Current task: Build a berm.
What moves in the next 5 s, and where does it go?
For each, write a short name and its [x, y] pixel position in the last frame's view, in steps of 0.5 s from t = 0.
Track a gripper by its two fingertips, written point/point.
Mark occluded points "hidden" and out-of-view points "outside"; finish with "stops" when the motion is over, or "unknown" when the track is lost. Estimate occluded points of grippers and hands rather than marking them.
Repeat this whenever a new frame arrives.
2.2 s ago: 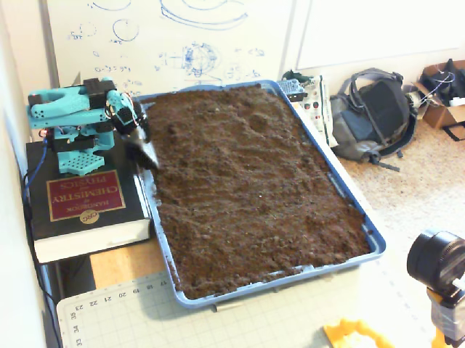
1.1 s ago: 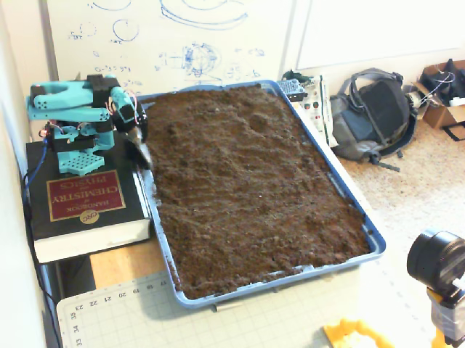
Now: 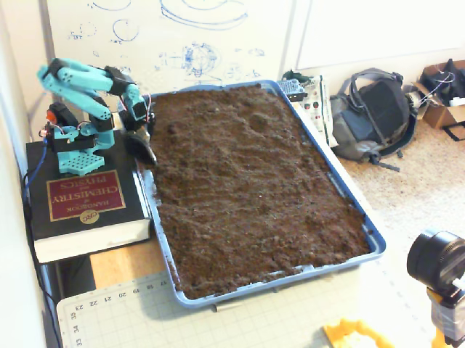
gripper with metal scoop: [156, 165]/[153, 153] [175, 156]/[172, 144] [195, 147]/[192, 135] [181, 140]/[178, 128] [153, 133]/[151, 121] [145, 145]/[143, 132] [148, 146]/[147, 134] [157, 146]/[156, 133] [168, 144]/[167, 131] [189, 130]/[186, 120] [187, 132]/[184, 119]

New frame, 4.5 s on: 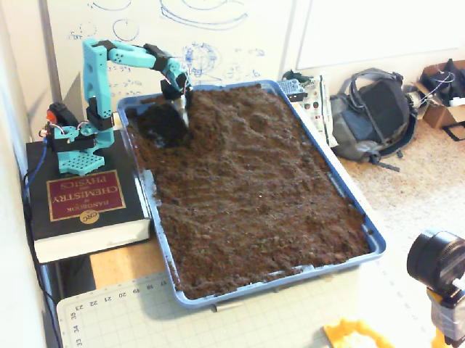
gripper with metal scoop: [189, 130]/[186, 120] [187, 132]/[184, 119] [168, 153]/[164, 141] [152, 170]/[149, 159] [157, 174]/[154, 163] [161, 178]/[158, 167] [170, 181]/[167, 170] [182, 180]/[179, 169] [194, 178]/[192, 166] [213, 175]/[209, 163] [217, 172]/[213, 161]

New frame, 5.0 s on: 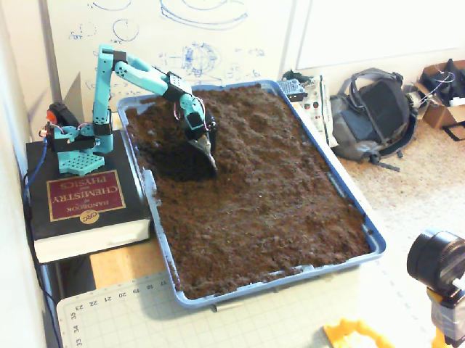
gripper with metal scoop: [217, 173]/[214, 162] [211, 160]/[207, 148] [180, 156]/[177, 143] [167, 162]/[163, 150] [162, 190]/[161, 176] [174, 202]/[173, 189] [181, 207]/[179, 194] [179, 205]/[177, 192] [173, 208]/[171, 195] [178, 213]/[176, 200] [188, 215]/[187, 202]

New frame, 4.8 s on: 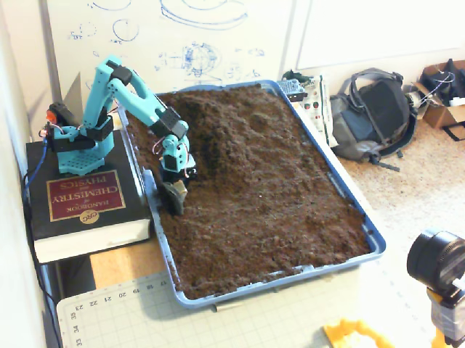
gripper with metal scoop: [182, 215]/[182, 202] [199, 215]/[198, 202] [224, 204]/[222, 192] [244, 195]/[240, 183] [244, 180]/[240, 168] [236, 149]/[232, 138] [206, 157]/[205, 145] [186, 167]/[187, 154] [199, 173]/[200, 160] [203, 173]/[204, 161] [203, 173]/[205, 160]

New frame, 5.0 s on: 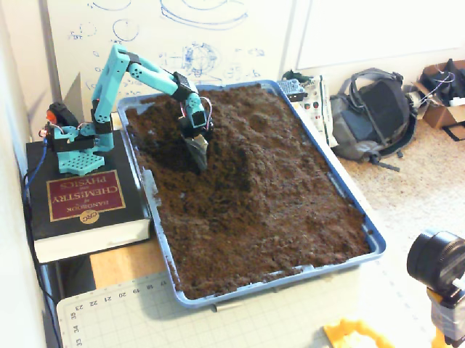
gripper with metal scoop: [203, 173]/[205, 160] [227, 150]/[225, 139] [209, 150]/[203, 139] [186, 146]/[181, 135] [169, 142]/[165, 132] [179, 144]/[175, 134] [182, 144]/[178, 134] [185, 144]/[182, 134] [220, 108]/[215, 95] [238, 96]/[232, 83] [266, 101]/[259, 86]

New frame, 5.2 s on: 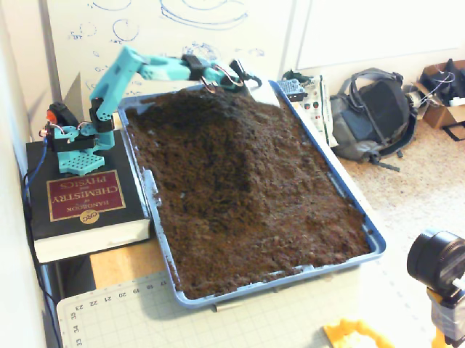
gripper with metal scoop: [280, 107]/[272, 92] [256, 128]/[250, 117] [253, 128]/[248, 117] [258, 122]/[252, 109] [266, 119]/[258, 106] [260, 125]/[253, 113] [251, 121]/[246, 110] [258, 110]/[252, 98] [284, 108]/[276, 94] [295, 163]/[288, 147] [289, 169]/[286, 148]

